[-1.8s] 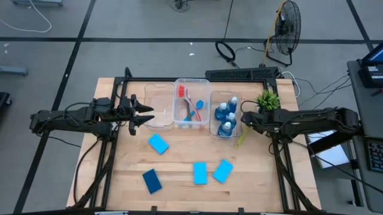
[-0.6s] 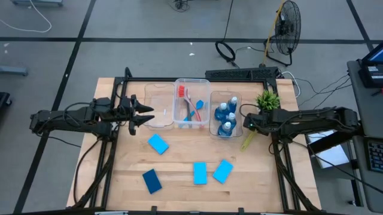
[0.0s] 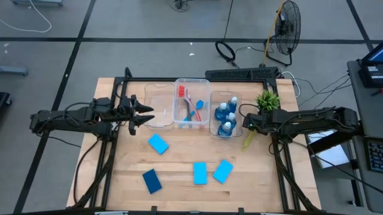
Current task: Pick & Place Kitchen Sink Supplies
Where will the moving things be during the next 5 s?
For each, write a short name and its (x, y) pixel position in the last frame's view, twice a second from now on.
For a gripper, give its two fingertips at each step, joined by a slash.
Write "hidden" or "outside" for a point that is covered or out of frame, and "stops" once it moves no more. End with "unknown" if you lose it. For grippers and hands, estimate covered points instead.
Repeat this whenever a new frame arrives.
green dish brush: (252, 135) (254, 136) (254, 137) (255, 136) (253, 134) (250, 131) (249, 129) (251, 127) (246, 122) (239, 117) (232, 112)
robot's right gripper: (252, 129)/(257, 131) (254, 130)/(255, 131) (254, 129)/(255, 130) (254, 129)/(255, 129) (253, 129)/(254, 129) (246, 120)/(247, 120) (243, 127)/(244, 127) (245, 117)/(244, 117) (259, 120)/(257, 119) (248, 112)/(247, 111) (231, 104)/(230, 103)

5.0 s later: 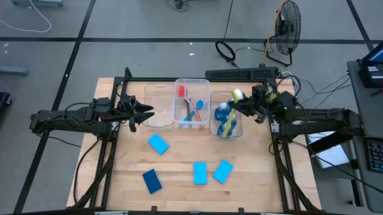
green dish brush: (232, 112) (213, 99) (200, 94) (195, 100) (192, 103) (192, 103) (191, 105) (189, 107) stops
robot's right gripper: (231, 104)/(230, 103) (210, 95)/(210, 95) (193, 87)/(193, 86) (187, 94)/(188, 94) (187, 98)/(188, 97) (188, 98)/(189, 98) (188, 100)/(189, 99) (187, 100)/(189, 99) (187, 99)/(188, 98) (195, 88)/(195, 85) (209, 97)/(208, 91)

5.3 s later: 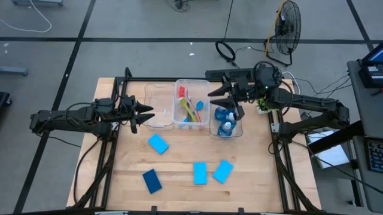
robot's right gripper: (211, 101)/(209, 95) (214, 104)/(213, 99) (230, 106)/(230, 102) (239, 109)/(239, 106) (239, 121)/(239, 117) (239, 149)/(238, 146) (245, 167)/(244, 164) (248, 176)/(249, 174) (241, 179)/(246, 177) (236, 177)/(243, 177) (230, 168)/(235, 171)

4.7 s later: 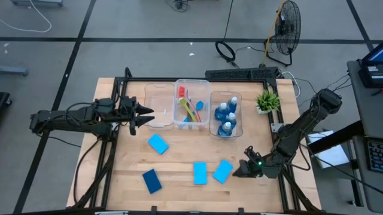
light blue sponge: (223, 171) (223, 171) (223, 171) (223, 171) (223, 171) (223, 171) (223, 171) (223, 171) (224, 172) (231, 176) (240, 176)
robot's right gripper: (233, 176)/(238, 178) (229, 167)/(235, 169) (227, 172)/(235, 174) (227, 172)/(235, 175) (227, 172)/(235, 175) (227, 168)/(235, 171) (227, 168)/(235, 171) (227, 167)/(236, 170) (229, 167)/(238, 170) (239, 170)/(248, 173) (248, 165)/(257, 166)

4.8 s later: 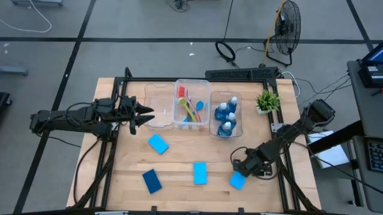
light blue sponge: (239, 177) (241, 174) (243, 171) (244, 169) (243, 170) (241, 170) (235, 169) (226, 169) (217, 162) (208, 147) (199, 132)
robot's left gripper: (154, 110)/(155, 116) (154, 110)/(155, 116) (154, 109)/(154, 116) (154, 109)/(154, 116) (154, 109)/(154, 116) (154, 109)/(154, 116) (154, 109)/(154, 116) (154, 109)/(154, 116) (154, 110)/(154, 115) (164, 115)/(163, 120) (174, 118)/(173, 123)
robot's right gripper: (247, 169)/(256, 170) (247, 167)/(257, 169) (243, 166)/(252, 169) (246, 167)/(252, 168) (248, 168)/(250, 168) (244, 171)/(244, 171) (239, 168)/(239, 168) (227, 170)/(227, 170) (218, 164)/(218, 164) (207, 151)/(207, 151) (200, 130)/(200, 130)

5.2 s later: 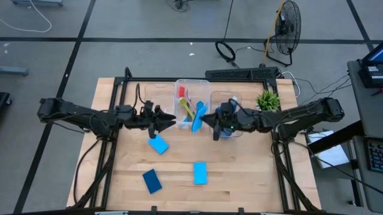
light blue sponge: (199, 119) (202, 108) (202, 106) (202, 107) (202, 107) (198, 109) (173, 101) (161, 105) (163, 124) (145, 138) (162, 125)
robot's left gripper: (176, 117)/(175, 122) (188, 107)/(189, 114) (196, 106)/(199, 113) (197, 104)/(201, 111) (199, 109)/(200, 109) (196, 109)/(196, 109) (174, 101)/(174, 101) (155, 101)/(155, 101) (162, 123)/(162, 124) (143, 139)/(143, 139) (160, 123)/(160, 124)
robot's right gripper: (200, 118)/(200, 118) (203, 106)/(203, 106) (204, 104)/(204, 104) (203, 105)/(203, 105) (203, 106)/(203, 106) (200, 113)/(202, 110) (202, 116)/(205, 109) (212, 114)/(215, 106) (217, 115)/(220, 107) stops

